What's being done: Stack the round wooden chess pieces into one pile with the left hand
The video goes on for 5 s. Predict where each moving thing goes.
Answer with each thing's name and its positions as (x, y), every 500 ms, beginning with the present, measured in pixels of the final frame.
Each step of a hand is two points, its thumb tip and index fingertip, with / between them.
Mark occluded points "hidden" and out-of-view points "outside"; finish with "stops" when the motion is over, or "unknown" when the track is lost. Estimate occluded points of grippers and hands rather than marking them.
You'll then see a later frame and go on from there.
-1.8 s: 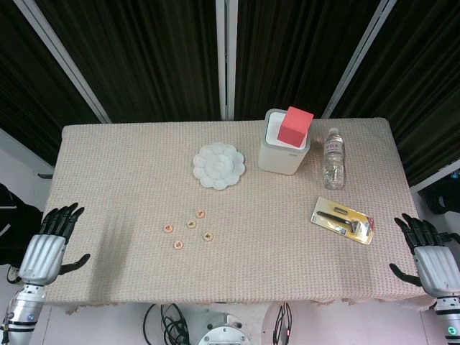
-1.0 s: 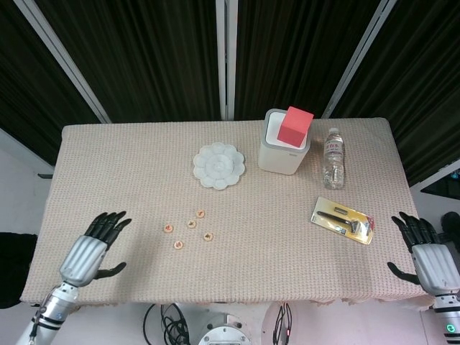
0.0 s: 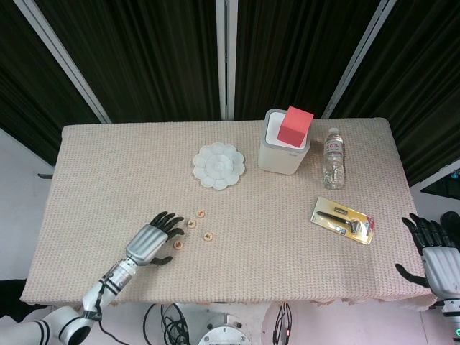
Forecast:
round wooden chess piece with red character: (178, 245) (178, 245) (178, 245) (176, 243) (168, 233) (167, 231) (167, 230) (167, 229) (167, 229) hidden hidden
left robot hand: (172, 258)/(183, 234) (174, 254)/(180, 238) (175, 252)/(180, 240) (174, 248)/(177, 238) (167, 238)/(170, 228) (165, 236)/(168, 226) (165, 235)/(169, 224) (165, 234)/(171, 220) (178, 236)/(184, 221) (185, 232)/(190, 218) (189, 230)/(194, 217)

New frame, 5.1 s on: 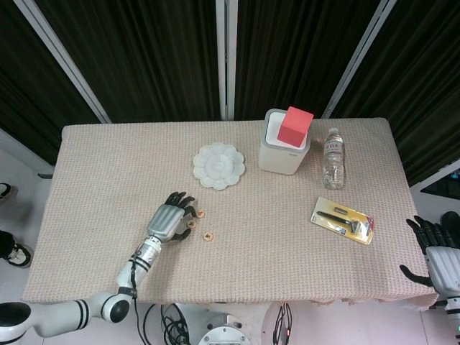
round wooden chess piece with dark character: (191, 224) (191, 225) (190, 223) (168, 227) (162, 229) (166, 228) (167, 228) hidden (167, 228) stops
left robot hand: (190, 230)/(195, 216) (190, 230)/(193, 220) (190, 229)/(193, 218) (168, 233)/(170, 222) (162, 234)/(164, 223) (166, 233)/(167, 222) (166, 233)/(168, 222) (179, 238)/(183, 224) (199, 243)/(205, 228) (206, 244)/(211, 231) (206, 243)/(210, 233)

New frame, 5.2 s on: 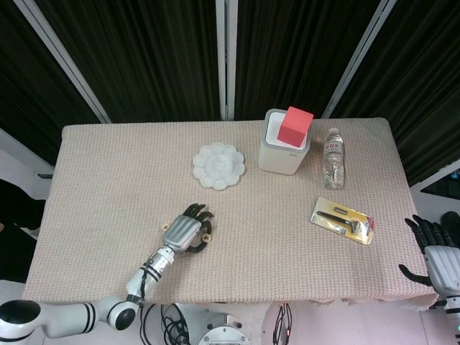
round wooden chess piece with dark character: (207, 238) (189, 226) (170, 228) (168, 227) (167, 227) (167, 227) (166, 228) hidden hidden hidden hidden
left robot hand: (206, 243)/(209, 234) (188, 232)/(191, 221) (170, 234)/(172, 223) (167, 232)/(170, 222) (166, 232)/(168, 222) (166, 233)/(169, 221) (167, 233)/(171, 219) (189, 231)/(195, 217) (198, 224)/(203, 209) stops

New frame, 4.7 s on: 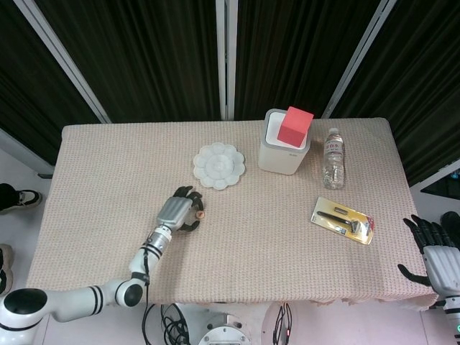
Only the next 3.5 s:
round wooden chess piece with red character: (200, 214) (199, 215) (185, 213) (163, 224) (160, 228) (163, 227) stops
left robot hand: (198, 221)/(202, 210) (198, 220)/(201, 210) (184, 219)/(186, 208) (162, 229)/(163, 218) (159, 233)/(160, 222) (162, 232)/(163, 221) stops

